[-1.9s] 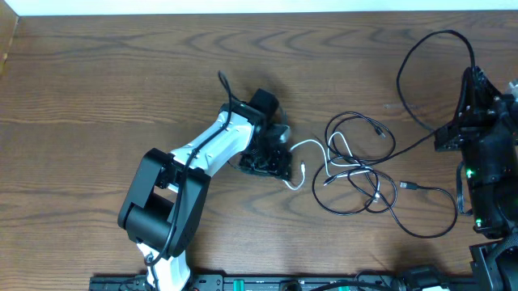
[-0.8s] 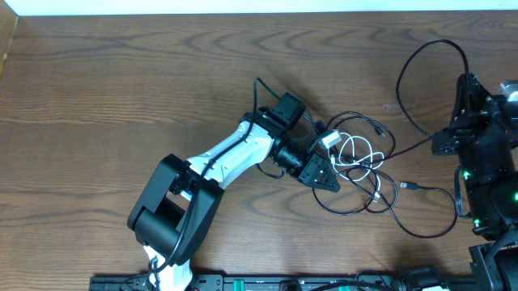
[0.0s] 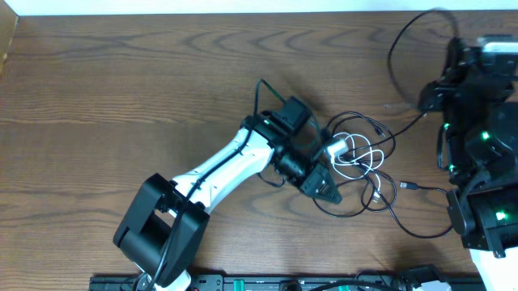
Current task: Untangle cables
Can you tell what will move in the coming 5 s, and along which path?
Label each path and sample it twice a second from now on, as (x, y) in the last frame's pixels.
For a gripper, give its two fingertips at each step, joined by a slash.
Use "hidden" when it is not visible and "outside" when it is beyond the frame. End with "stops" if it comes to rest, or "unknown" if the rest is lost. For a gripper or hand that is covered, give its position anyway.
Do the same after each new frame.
black cable: (375, 174) (363, 176) (332, 165) (316, 170) (308, 168) stops
white cable: (357, 160) (355, 159) (353, 157) (337, 154) (331, 158) (338, 157) stops
robot's left gripper: (341, 200)/(341, 201) (278, 191)/(279, 191) (213, 163)/(214, 163) (181, 156)/(183, 155) (182, 156)/(183, 155) (181, 156)/(184, 154) (173, 160)/(191, 150) (180, 158)/(210, 144) (205, 155)/(238, 147) stops
robot's right gripper: (456, 41)/(456, 41) (513, 82)/(513, 82) (449, 122)/(449, 122) (367, 164)/(367, 164) (294, 168)/(294, 168) (260, 170)/(286, 158) (294, 143)/(327, 137) (322, 144)/(359, 143) (329, 153)/(350, 151) (332, 149)/(361, 147) (340, 145)/(365, 146)

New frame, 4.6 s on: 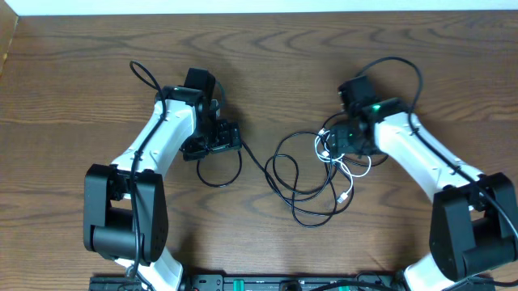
white cable: (338, 158) (340, 155) (342, 152) (370, 135) (405, 137) (443, 133) (479, 153) (498, 169) (505, 160) (505, 165) (505, 167)
robot's right gripper: (337, 146)/(368, 145) (340, 145)/(363, 146) (346, 138)/(346, 138) (389, 87)/(389, 87) (458, 111)/(458, 111) (490, 106)/(490, 106) outside outside outside outside (505, 142)/outside

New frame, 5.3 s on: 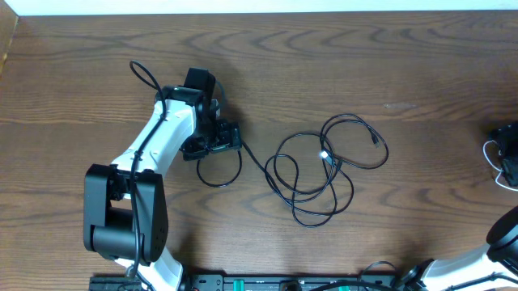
white cable: (505, 167) (505, 167) (505, 168) (505, 169) (488, 166) (466, 132) (441, 107) stops
robot's right gripper: (491, 135)/(504, 168) (460, 131)/(487, 162) (474, 125)/(516, 141) (490, 157)/outside (477, 159)/(477, 159) (475, 96)/(477, 101) (486, 117)/(505, 147) (480, 132)/(502, 161) stops

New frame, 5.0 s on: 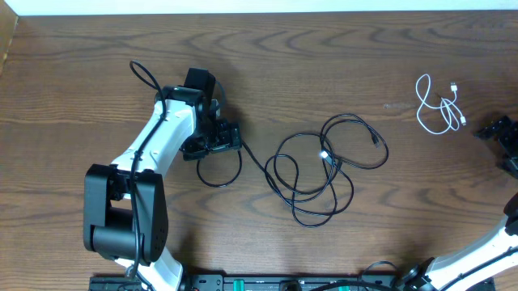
black cable: (308, 167) (308, 167) (308, 167) (308, 167) (308, 167) (308, 167) (308, 167) (302, 168) (293, 156) (292, 142) (298, 141)
robot's right gripper: (479, 133)/(501, 162) (483, 129)/(505, 157) (465, 139)/(477, 164) (419, 164)/(422, 169) (396, 179)/(406, 184) (348, 147)/(375, 153) (308, 155)/(331, 152) (311, 163)/(311, 163) (276, 138)/(276, 138) (304, 116)/(304, 116) (319, 112)/(319, 112)

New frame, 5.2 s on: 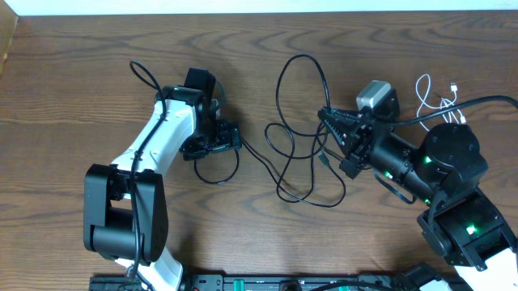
black cable: (300, 141) (299, 152) (295, 162) (292, 163) (292, 163) (292, 162) (288, 158) (281, 159) stops
robot's right gripper: (320, 114)/(320, 114) (306, 137)/(306, 137) (282, 158)/(297, 146) (307, 170)/(319, 167) (310, 194)/(325, 192) (322, 195)/(322, 195) (315, 140)/(315, 140) (352, 104)/(352, 104) (325, 138)/(371, 119) (294, 149)/(332, 133) (286, 170)/(320, 158)

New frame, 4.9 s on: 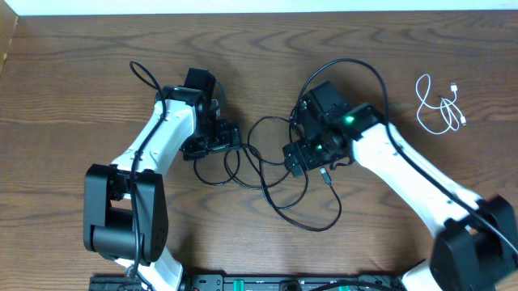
black cable: (281, 159) (281, 159) (281, 159) (281, 159) (283, 153) (282, 147) (281, 143) (282, 138) (282, 134) stops
robot's left gripper: (204, 155)/(238, 147) (204, 155)/(238, 147) (204, 155)/(238, 147) (204, 155)/(238, 147) (205, 155)/(238, 147) (204, 155)/(238, 147) (204, 155)/(238, 147) (204, 155)/(238, 147) (236, 144)/(263, 136) (277, 140)/(291, 132) (285, 130)/(290, 128)
robot's right gripper: (287, 166)/(321, 154) (280, 184)/(312, 173) (292, 183)/(302, 180) (305, 178)/(305, 178) (310, 154)/(310, 154) (305, 135)/(305, 135) (304, 122)/(304, 122) (299, 111)/(299, 111) (323, 92)/(323, 92) (331, 91)/(331, 91) (331, 94)/(331, 94)

